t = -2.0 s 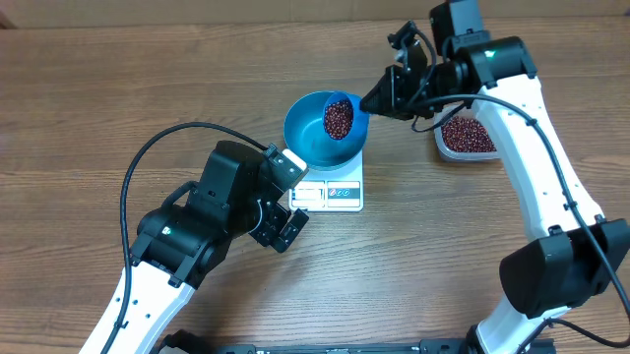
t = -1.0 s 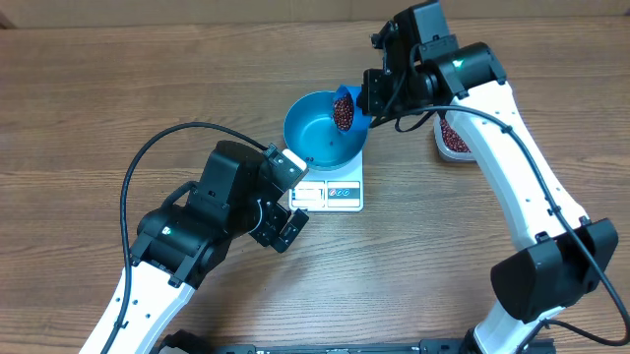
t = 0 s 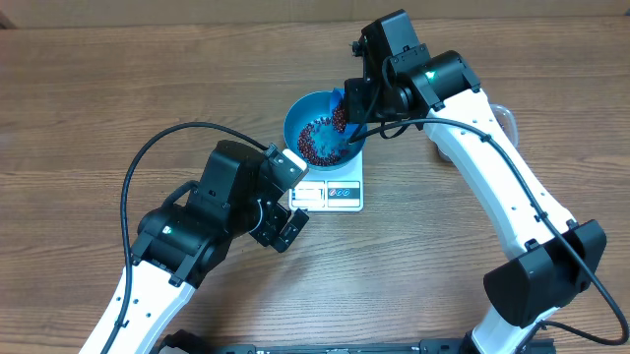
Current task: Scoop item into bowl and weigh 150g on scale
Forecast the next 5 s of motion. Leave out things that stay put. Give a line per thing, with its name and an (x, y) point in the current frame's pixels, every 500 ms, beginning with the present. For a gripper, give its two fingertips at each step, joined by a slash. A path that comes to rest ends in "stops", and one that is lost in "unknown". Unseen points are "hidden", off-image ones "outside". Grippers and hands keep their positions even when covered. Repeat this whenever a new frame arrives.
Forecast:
blue scoop: (345, 112) (343, 120) (340, 121) (340, 120) hidden hidden (342, 106) (342, 106) hidden (479, 103) (506, 109)
robot's right gripper: (353, 106)/(353, 106) (351, 108)/(351, 108) (344, 111)/(344, 111) (348, 109)/(348, 109) (341, 112)/(341, 111) (344, 110)/(344, 110) (343, 109)/(343, 109) (342, 109)/(342, 109) (359, 100)/(359, 100) (481, 91)/(481, 91) (506, 95)/(506, 95)

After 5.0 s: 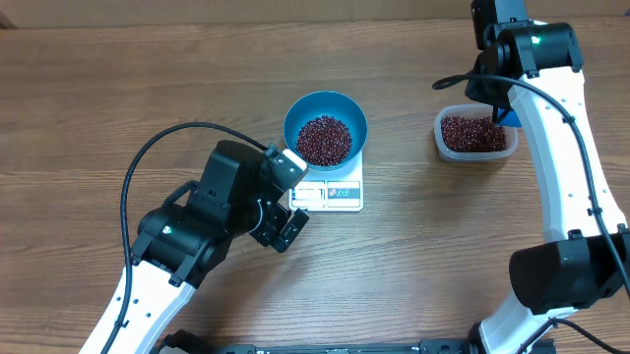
blue scoop: (506, 109) (496, 126) (489, 136) (485, 136) (479, 135) (473, 135) (470, 135) (471, 134) stops
robot's right gripper: (506, 95)/(506, 95) (492, 110)/(492, 110) (483, 120)/(483, 120) (477, 122)/(477, 122) (464, 125)/(465, 125) (458, 123)/(458, 123) (457, 121)/(457, 121) (462, 120)/(462, 120) (462, 120)/(462, 120) (475, 117)/(475, 117) (477, 118)/(477, 118)

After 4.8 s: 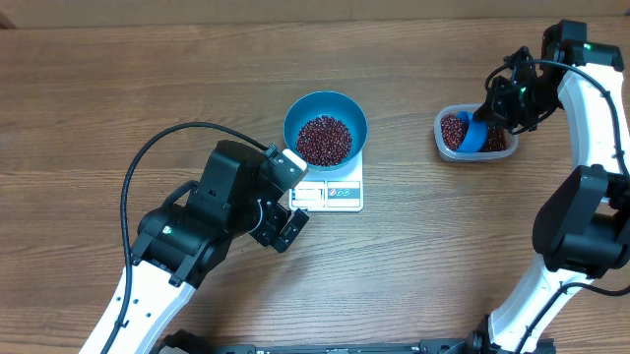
blue scoop: (474, 132) (475, 130) (477, 128) (477, 126) (479, 125) (489, 122) (473, 112) (425, 99) (377, 88) (358, 107) (349, 117)
robot's right gripper: (476, 118)/(476, 118) (484, 119)/(484, 119) (491, 117)/(491, 117) (490, 115)/(490, 115) (502, 117)/(502, 117) (519, 117)/(519, 117) (511, 106)/(511, 106) (469, 76)/(469, 76) (400, 82)/(400, 82) (368, 103)/(368, 103) (358, 108)/(358, 108)

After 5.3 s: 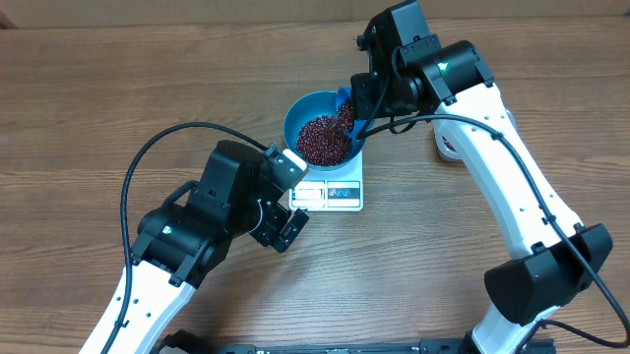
robot's right gripper: (360, 102)/(360, 102) (362, 100)/(362, 100) (362, 100)/(362, 100) (348, 104)/(348, 104) (353, 101)/(353, 101) (352, 102)/(353, 102) (345, 105)/(345, 105) (347, 104)/(347, 104) (348, 103)/(348, 103) (384, 86)/(384, 86) (465, 80)/(465, 80)

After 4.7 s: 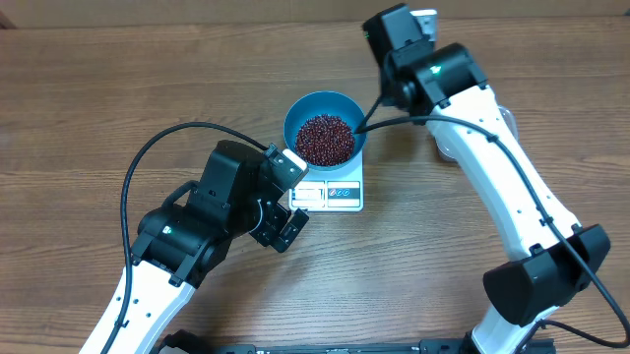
blue scoop: hidden hidden hidden (493, 113) (490, 127) (486, 136) (482, 138) (477, 138) (477, 135) (481, 130) (484, 125)
robot's right gripper: (425, 79)/(425, 79) (488, 86)/(488, 86) (494, 90)/(494, 90) (488, 95)/(488, 95) (487, 114)/(487, 114) (487, 123)/(487, 123) (481, 125)/(481, 125) (462, 128)/(462, 128) (466, 120)/(466, 120) (486, 119)/(486, 119) (503, 117)/(503, 117)

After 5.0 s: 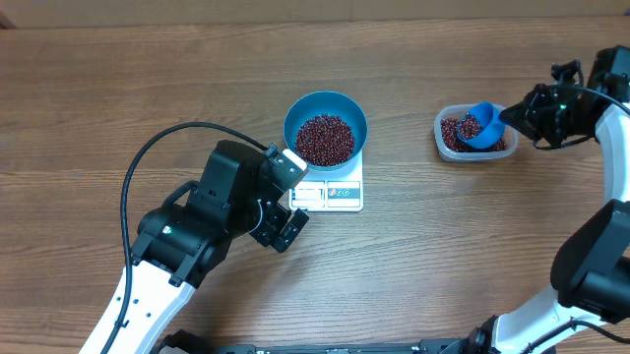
blue scoop: (484, 125) (475, 121) (472, 110) (421, 90) (359, 105) (355, 109) stops
robot's right gripper: (503, 117)/(503, 117) (497, 114)/(497, 114) (498, 107)/(498, 107) (443, 88)/(443, 88) (376, 101)/(376, 101) (357, 112)/(357, 112) (360, 109)/(360, 109) (359, 110)/(359, 110) (354, 112)/(354, 112) stops

